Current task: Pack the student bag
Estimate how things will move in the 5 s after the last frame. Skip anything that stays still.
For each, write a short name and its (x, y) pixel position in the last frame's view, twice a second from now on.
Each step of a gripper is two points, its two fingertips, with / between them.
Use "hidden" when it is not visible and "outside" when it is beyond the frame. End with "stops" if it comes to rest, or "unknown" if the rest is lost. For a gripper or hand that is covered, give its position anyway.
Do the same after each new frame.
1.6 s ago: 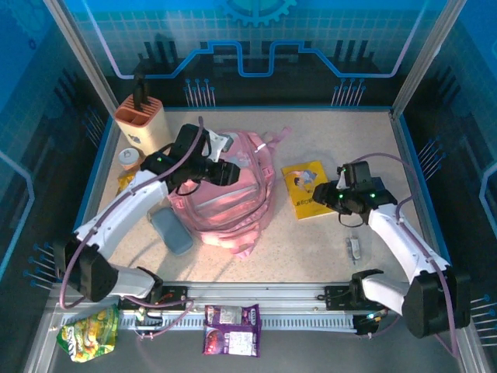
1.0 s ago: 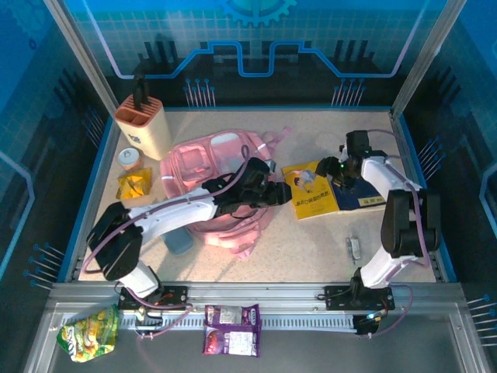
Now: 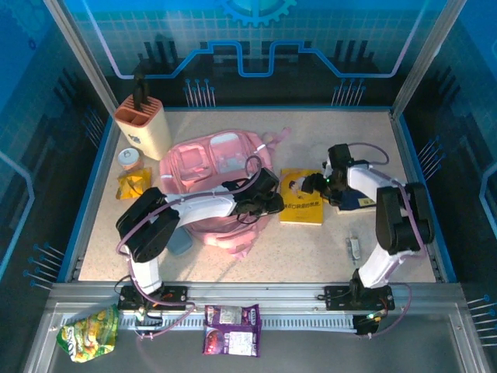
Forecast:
yellow book: (301, 197) (301, 197) (301, 197) (301, 197) (301, 197) (302, 197) (302, 197) (302, 195) (308, 188) (303, 171) (291, 160)
robot's left gripper: (270, 209)/(279, 206) (275, 201)/(286, 198) (277, 206)/(288, 204) (278, 207)/(287, 205) (278, 207)/(287, 206) (280, 207)/(289, 206) (280, 208)/(289, 206) (280, 208)/(289, 206) (279, 206)/(292, 205) (258, 180)/(275, 170) (269, 171)/(276, 161)
robot's right gripper: (305, 192)/(321, 199) (309, 209)/(323, 216) (307, 211)/(323, 218) (305, 207)/(321, 213) (309, 204)/(326, 210) (305, 209)/(322, 214) (307, 204)/(322, 208) (314, 203)/(319, 205) (316, 197)/(317, 197) (320, 175)/(320, 175) (301, 169)/(302, 169)

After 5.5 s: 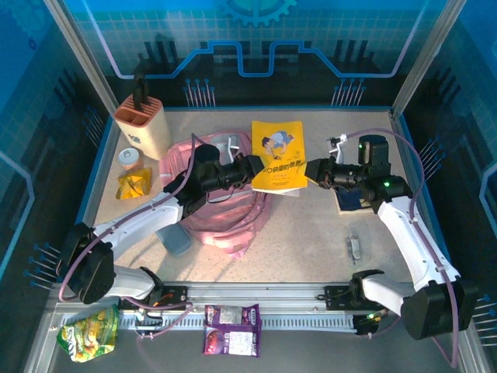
yellow book: (278, 158) (274, 151) (272, 146) (276, 153) (280, 161) (294, 173) (302, 182) (302, 187) (295, 201) (266, 209) (240, 194)
robot's left gripper: (267, 166)/(268, 164) (267, 156)/(269, 154) (257, 157)/(259, 155) (257, 164)/(259, 163) (246, 175)/(255, 173) (237, 198)/(251, 201) (248, 208)/(257, 212) (251, 210)/(252, 210) (246, 181)/(247, 181) (247, 168)/(248, 168) (252, 167)/(253, 167)
robot's right gripper: (299, 170)/(301, 172) (290, 166)/(301, 178) (288, 162)/(291, 169) (282, 169)/(283, 173) (285, 173)/(287, 174) (310, 180)/(312, 181) (312, 192)/(314, 194) (311, 198)/(313, 200) (310, 208)/(312, 209) (277, 221)/(279, 222) (253, 201)/(256, 202)

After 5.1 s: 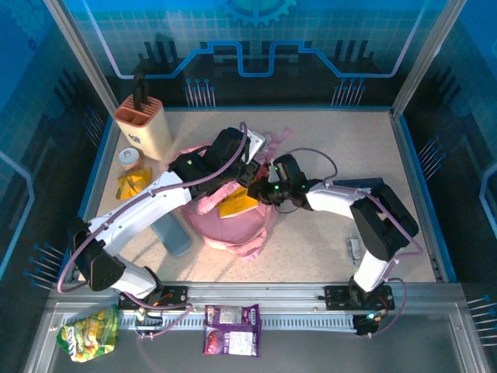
dark blue book: (363, 195) (363, 195) (363, 195) (363, 195) (363, 195) (363, 195) (359, 192) (347, 183) (337, 176) (337, 177) (336, 185)
robot's left gripper: (253, 163)/(253, 164) (253, 162)/(253, 162) (253, 162)/(253, 163) (252, 166)/(252, 167) (250, 186)/(257, 190) (262, 201)/(280, 205) (271, 203)/(291, 205) (273, 200)/(295, 202) (271, 199)/(294, 201) (260, 191)/(285, 192) (247, 184)/(274, 184)
robot's right gripper: (247, 194)/(250, 196) (255, 194)/(264, 196) (252, 200)/(253, 201) (262, 197)/(269, 198) (318, 187)/(338, 196) (360, 196)/(381, 214) (359, 194)/(375, 212) (351, 185)/(361, 194) (343, 183)/(356, 190) (317, 164)/(339, 169) (309, 161)/(332, 167)

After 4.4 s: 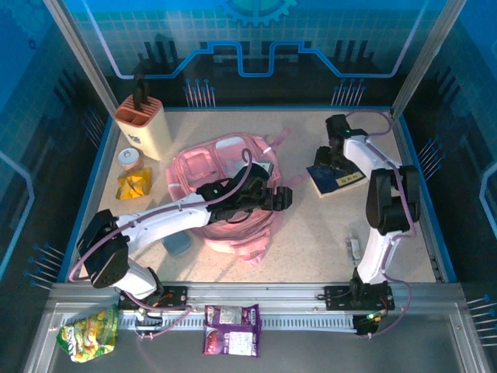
dark blue book: (337, 176) (336, 183) (335, 191) (332, 209) (328, 220) (325, 226) (322, 225) (316, 224) stops
robot's left gripper: (263, 193)/(288, 195) (250, 183)/(277, 183) (243, 186)/(270, 185) (241, 190)/(267, 188) (260, 204)/(284, 203) (299, 213)/(317, 213) (299, 225)/(311, 226) (294, 237)/(306, 237) (291, 230)/(304, 229) stops
robot's right gripper: (322, 165)/(342, 169) (309, 161)/(333, 166) (314, 175)/(333, 181) (312, 199)/(326, 202) (309, 215)/(326, 219) (330, 225)/(344, 234) (327, 229)/(340, 238) (322, 217)/(337, 226) (320, 226)/(336, 234) (316, 227)/(331, 234) (319, 226)/(331, 232)

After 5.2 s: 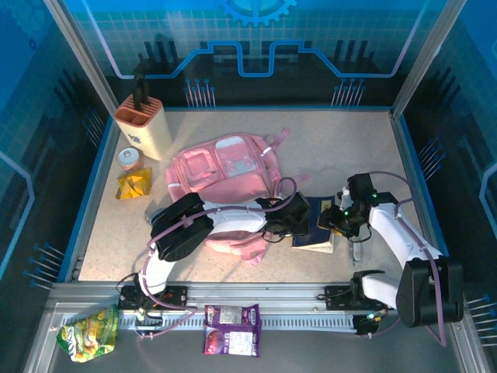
dark blue book: (314, 223) (314, 222) (314, 220) (301, 206) (288, 191) (276, 177) (276, 172) (276, 166) (266, 166) (277, 168) (296, 173)
robot's left gripper: (292, 230)/(302, 229) (292, 230)/(302, 229) (291, 229)/(303, 228) (275, 211)/(294, 208) (263, 200)/(279, 192) (265, 185)/(268, 184) (266, 179)/(268, 178) (265, 175)/(266, 175) (255, 178)/(256, 177) (245, 185)/(255, 183) (242, 209)/(255, 212)
robot's right gripper: (320, 225)/(331, 230) (325, 226)/(329, 228) (325, 223)/(326, 223) (325, 205)/(327, 206) (299, 189)/(300, 190) (292, 188)/(296, 191) (285, 186)/(300, 196) (277, 178)/(284, 187) (277, 182)/(280, 186) (284, 183)/(285, 184) (314, 188)/(315, 188)

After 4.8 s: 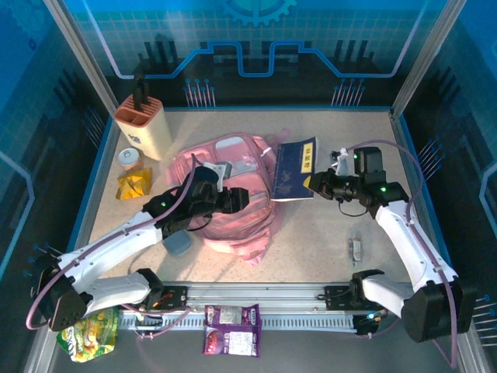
dark blue book: (294, 170) (299, 178) (305, 186) (310, 194) (289, 205) (264, 207) (239, 192) (237, 189) (234, 184) hidden hidden
robot's left gripper: (234, 195)/(247, 195) (256, 218)/(270, 224) (263, 217)/(270, 221) (263, 215)/(264, 215) (257, 183)/(257, 183) (258, 172)/(259, 172) (257, 170)/(257, 170) (255, 169)/(255, 169) (255, 170)/(255, 170) (255, 176)/(258, 177) (222, 191)/(237, 195)
robot's right gripper: (306, 183)/(307, 184) (317, 198)/(318, 199) (319, 202)/(320, 203) (321, 206)/(322, 207) (310, 214)/(311, 215) (277, 218)/(278, 218) (252, 203)/(256, 205) (255, 208)/(264, 210) (247, 209)/(250, 209) (261, 211)/(267, 211) (281, 218)/(292, 217)

